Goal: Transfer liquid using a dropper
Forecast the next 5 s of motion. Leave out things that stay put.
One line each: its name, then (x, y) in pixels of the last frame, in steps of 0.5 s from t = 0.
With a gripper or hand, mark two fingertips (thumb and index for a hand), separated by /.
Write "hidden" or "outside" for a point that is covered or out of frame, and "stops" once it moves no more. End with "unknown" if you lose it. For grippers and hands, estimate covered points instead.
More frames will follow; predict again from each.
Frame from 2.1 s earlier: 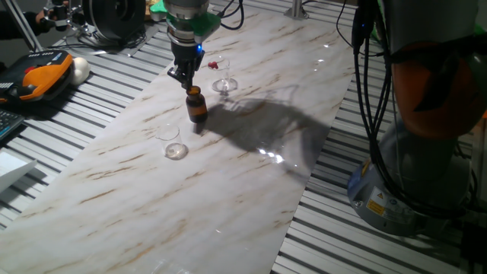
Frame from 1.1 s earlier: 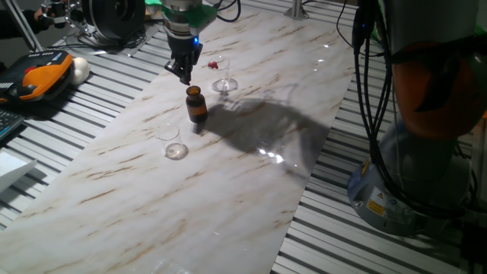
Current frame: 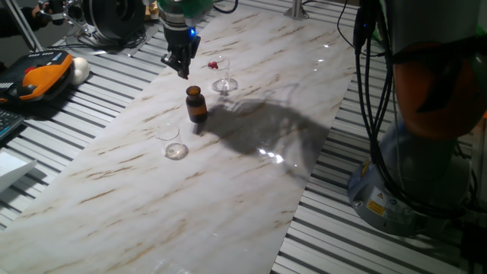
glass dropper with red bulb: (189, 88) (188, 85) (186, 83) (185, 81) (183, 79) (180, 79) (178, 78) (176, 78) (172, 78) (168, 81) (168, 82)
operator's hand: (43, 10)/(47, 14) (41, 9)/(46, 13) (39, 8)/(43, 13) (37, 8)/(41, 12) (35, 7)/(40, 12) (34, 7)/(38, 11) (32, 6)/(37, 11) (31, 6)/(35, 11) stops
gripper: (182, 75)/(184, 73) (180, 71)/(183, 69) (177, 70)/(179, 69) (174, 67)/(176, 65) (171, 66)/(173, 64) (168, 65)/(170, 63) (165, 64)/(168, 62) (162, 63)/(164, 61) (157, 65)/(159, 63) (153, 68)/(155, 66) (153, 68)/(156, 66)

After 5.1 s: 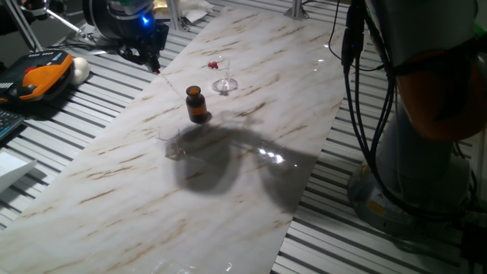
glass dropper with red bulb: (168, 82) (154, 135) (150, 148) stops
gripper: (153, 68)/(156, 66) (150, 70)/(159, 63) (150, 70)/(158, 63) (150, 70)/(158, 63) (150, 70)/(158, 64) (150, 71)/(159, 65) (150, 73)/(159, 68) (152, 77)/(162, 72) (154, 81)/(163, 75) (155, 83)/(164, 78) (152, 89)/(161, 83)

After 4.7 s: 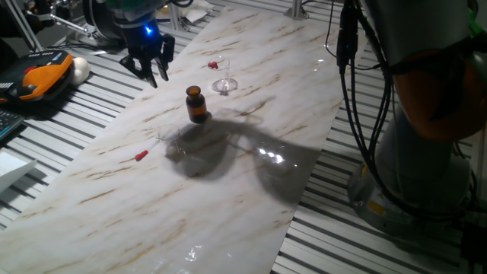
operator's hand: (28, 15)/(33, 20) (27, 18)/(31, 22) (26, 16)/(30, 21) (25, 15)/(30, 19) (25, 11)/(30, 16) (26, 7)/(30, 12) (26, 4)/(31, 8) (27, 3)/(32, 8) (26, 4)/(31, 9) (25, 6)/(29, 10) (29, 6)/(33, 10)
gripper: (154, 85)/(164, 79) (148, 93)/(158, 87) (145, 91)/(156, 86) (143, 88)/(154, 85) (144, 81)/(155, 76) (156, 70)/(166, 65) (162, 55)/(170, 50) (171, 47)/(178, 41) (173, 46)/(177, 42) (172, 47)/(178, 40) (179, 44)/(185, 37)

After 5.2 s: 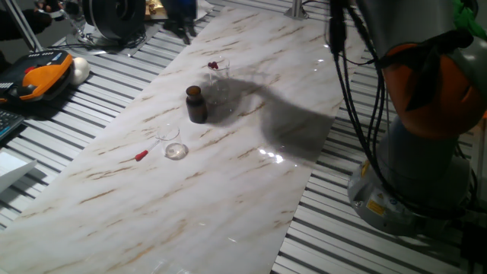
gripper: (187, 42)/(192, 35) (191, 40)/(196, 34) (191, 40)/(197, 34) (194, 50)/(200, 44) (199, 57)/(205, 51) (202, 61)/(208, 54) (201, 60)/(207, 53) (201, 60)/(207, 53) (202, 61)/(208, 54) (206, 66)/(211, 59) (205, 68)/(214, 57)

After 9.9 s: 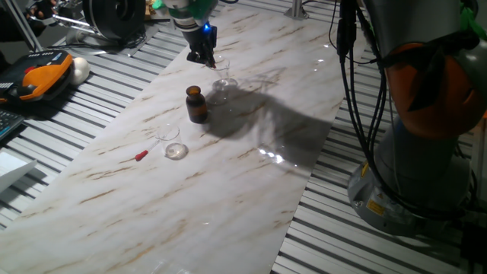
glass dropper with red bulb: (220, 75) (220, 75) (219, 75) (219, 75) (218, 74) (218, 74) (218, 73) (217, 72) (216, 69) (215, 67) (216, 62)
operator's hand: (34, 12)/(38, 17) (34, 12)/(38, 17) (34, 12)/(38, 17) (33, 12)/(37, 17) (27, 7)/(31, 11) (26, 6)/(30, 11) (25, 5)/(30, 10) (25, 5)/(30, 10) (24, 4)/(29, 8) stops
gripper: (209, 65)/(211, 62) (209, 65)/(211, 62) (208, 67)/(213, 60) (208, 67)/(212, 60) (203, 64)/(208, 57) (203, 64)/(208, 57) (203, 64)/(208, 57) (205, 61)/(206, 59) (205, 58)/(206, 56) (206, 55)/(206, 55) (207, 47)/(207, 47)

